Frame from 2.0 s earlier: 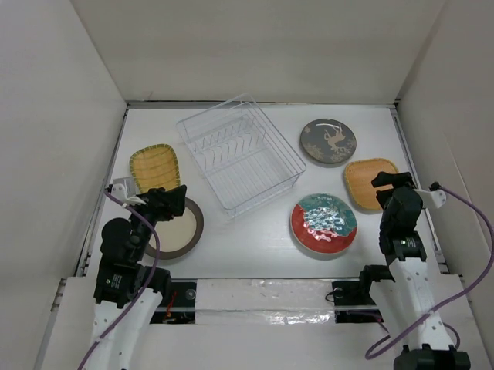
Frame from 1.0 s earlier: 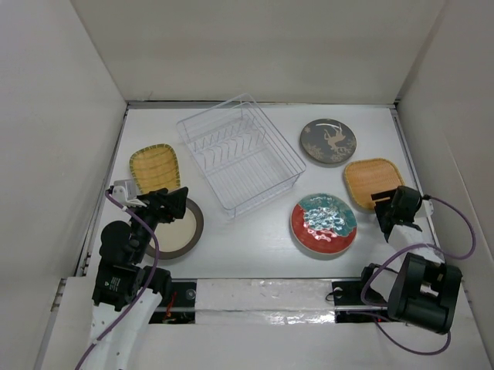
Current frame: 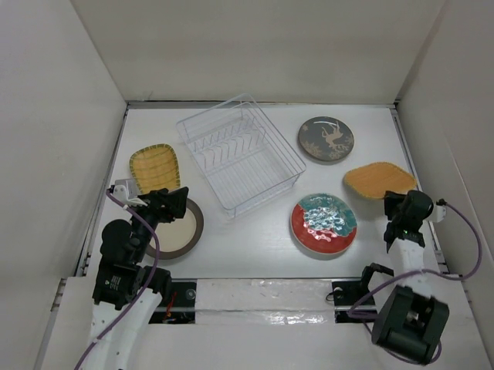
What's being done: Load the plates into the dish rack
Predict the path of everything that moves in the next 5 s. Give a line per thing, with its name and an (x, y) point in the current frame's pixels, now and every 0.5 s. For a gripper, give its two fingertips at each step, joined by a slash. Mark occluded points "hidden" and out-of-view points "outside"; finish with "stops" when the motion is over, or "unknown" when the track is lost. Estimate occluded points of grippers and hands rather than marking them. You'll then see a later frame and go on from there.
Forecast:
orange square woven plate: (380, 180) (356, 115) (255, 103) (262, 97) (262, 101) (259, 111) (258, 118) stops
gray plate with deer pattern: (326, 139) (326, 139) (326, 139) (326, 139) (326, 139) (326, 139) (326, 139) (326, 139) (326, 139) (323, 136) (336, 136)
robot's right gripper: (388, 191)/(388, 192) (365, 127)/(366, 128) (265, 91)/(267, 90) (269, 76)/(270, 76) (267, 86)/(268, 86) (262, 92)/(263, 91) (259, 106)/(260, 105) (297, 106)/(297, 106) (345, 138)/(355, 151) (340, 143)/(342, 148) (351, 149)/(351, 149)

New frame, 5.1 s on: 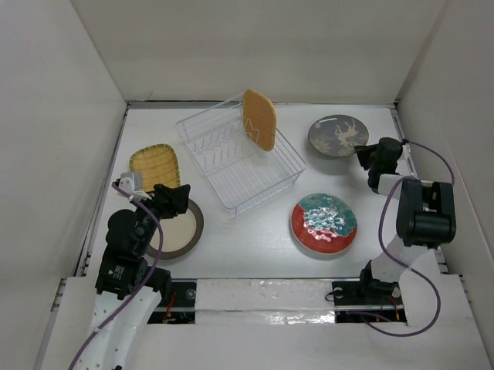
gray plate with deer pattern: (338, 136) (303, 74) (249, 94) (248, 108) (250, 119) stops
red and teal floral plate: (323, 224) (323, 224) (323, 224) (323, 224) (323, 224) (323, 224) (323, 224) (324, 223) (326, 218) (330, 210) (329, 210)
robot's right gripper: (355, 145)/(355, 145) (327, 81)/(327, 81) (265, 85)/(265, 85) (259, 93)/(259, 93) (254, 114)/(255, 114) (295, 111)/(296, 111) (354, 192)/(368, 205) (337, 206)/(338, 207) (337, 187)/(338, 188) (351, 161)/(351, 161) (358, 198)/(369, 213)

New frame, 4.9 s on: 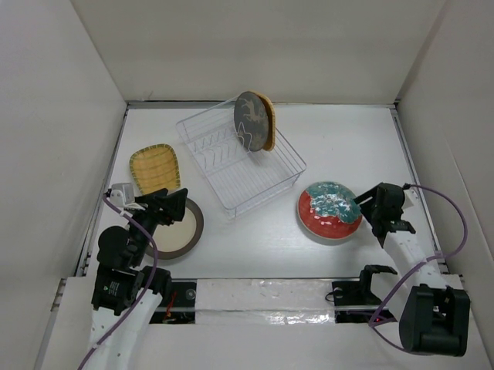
red and teal floral plate: (330, 210) (330, 204) (343, 186) (347, 184) (355, 181) (366, 170) (321, 105) (239, 112) (243, 111) (242, 116) (241, 122)
robot's right gripper: (359, 197)/(369, 212) (349, 206)/(354, 213) (373, 196)/(373, 196) (366, 193)/(370, 202) (362, 192)/(362, 192) (386, 180)/(386, 181) (353, 109)/(353, 109) (261, 94)/(261, 94) (258, 92)/(258, 92) (246, 110)/(246, 109) (244, 103)/(248, 102)

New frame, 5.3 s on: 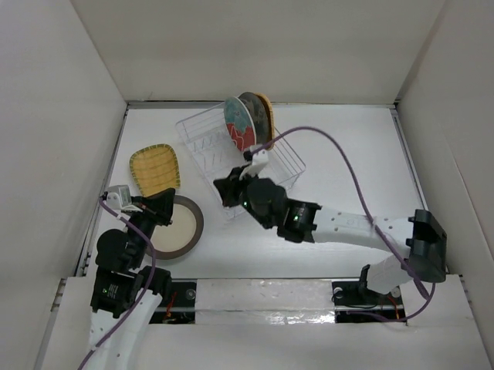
cream plate with brown rim: (174, 227) (174, 227) (174, 227) (179, 230) (193, 205) (203, 172) (211, 139) (219, 113) (226, 111) (233, 111) (229, 119)
robot's left gripper: (171, 187)/(173, 187) (165, 188)/(178, 188) (164, 189)/(177, 189) (163, 189)/(176, 189) (152, 191)/(166, 190) (152, 191)/(166, 189) (155, 189)/(169, 186) (157, 187)/(171, 184) stops
robot's right gripper: (215, 179)/(215, 179) (200, 242)/(214, 245) (182, 239)/(190, 245) (195, 245)/(195, 245) (213, 225)/(213, 225) (244, 109)/(244, 109) (237, 119)/(238, 119) (239, 118)/(239, 118) (244, 119)/(245, 119) (250, 120)/(251, 120) (241, 129)/(242, 128)

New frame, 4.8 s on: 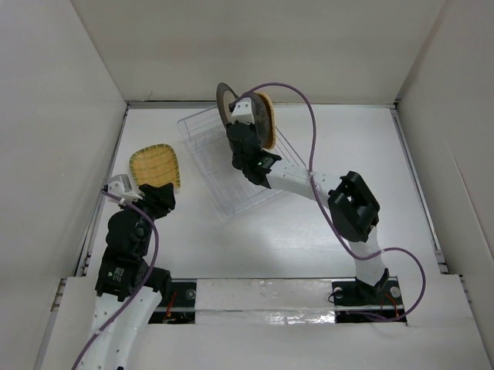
cream plate with brown rim: (231, 114) (226, 126) (225, 131) (225, 131) (225, 131) (225, 131) (225, 131) (225, 131) (225, 131) (225, 131) hidden
yellow woven plate with green rim: (155, 170) (155, 170) (155, 170) (155, 170) (155, 170) (153, 168) (141, 158) (157, 148) (190, 155) (196, 147) (213, 138)
robot's left gripper: (157, 188)/(169, 183) (167, 184)/(170, 182) (161, 193)/(172, 179) (129, 202)/(138, 185) (131, 194)/(140, 181) (144, 176)/(146, 174) (129, 170)/(130, 169) (144, 160)/(145, 159) (170, 167)/(171, 166) (168, 173)/(183, 170) (168, 181)/(190, 180)
robot's right gripper: (247, 121)/(247, 121) (236, 136)/(241, 135) (228, 128)/(252, 125) (250, 127)/(265, 124) (255, 120)/(270, 117) (246, 127)/(261, 124) (231, 136)/(251, 129) (198, 158)/(217, 148) (198, 159)/(206, 156) (210, 128)/(212, 127) (227, 121)/(228, 121)

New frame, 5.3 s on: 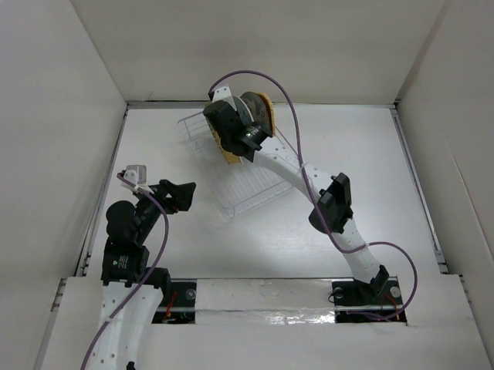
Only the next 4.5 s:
yellow woven plate with green rim: (222, 133) (221, 129) (218, 131) (212, 126) (209, 124) (208, 126) (208, 128) (210, 131) (211, 133) hidden
robot's right gripper: (232, 126)/(233, 126) (229, 124)/(230, 124) (231, 131)/(233, 131) (218, 115)/(219, 115) (217, 120)/(218, 120) (216, 119)/(217, 119) (220, 118)/(222, 118) (220, 124)/(221, 124) (214, 127)/(224, 125) (206, 128)/(225, 123)

